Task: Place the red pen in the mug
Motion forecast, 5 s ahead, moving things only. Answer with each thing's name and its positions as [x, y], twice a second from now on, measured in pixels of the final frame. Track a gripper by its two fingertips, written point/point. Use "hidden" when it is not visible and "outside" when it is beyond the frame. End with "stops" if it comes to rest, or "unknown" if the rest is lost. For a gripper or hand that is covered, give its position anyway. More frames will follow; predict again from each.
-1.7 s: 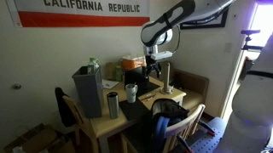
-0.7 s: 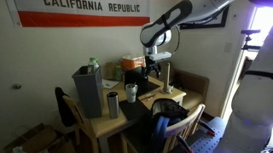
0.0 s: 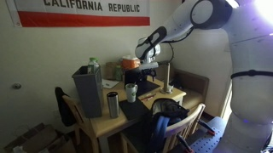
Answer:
gripper: [153, 81]/[143, 83] [153, 88]/[144, 88] [155, 94]/[146, 93] [154, 97]/[145, 96] [154, 97]/[146, 97] [154, 98]/[148, 98] [153, 97]/[151, 97] [150, 97]/[150, 97] [148, 91]/[148, 91] [152, 93]/[147, 93] [155, 97]/[146, 98]

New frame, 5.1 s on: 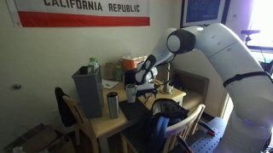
red pen: [148, 100] [148, 100] [148, 97] [147, 93] [145, 84] [138, 73] [134, 75] [133, 80] [133, 82] [134, 85] [134, 86]
gripper: [156, 97]/[146, 98] [154, 100]/[148, 100] [152, 99]/[150, 99] [151, 98]/[149, 98] [148, 84]/[147, 84] [140, 70]/[139, 70] [133, 72]/[131, 72] [132, 74]/[131, 74] [132, 76]/[131, 76] [130, 78]/[129, 79] [131, 79]/[130, 80]

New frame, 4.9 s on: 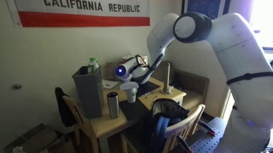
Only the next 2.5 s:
gripper: [131, 79]/[130, 79] [131, 81]/[129, 81] [132, 82]/[128, 83] [136, 82]/[127, 84] [139, 80]/[129, 82] [142, 76]/[132, 78]

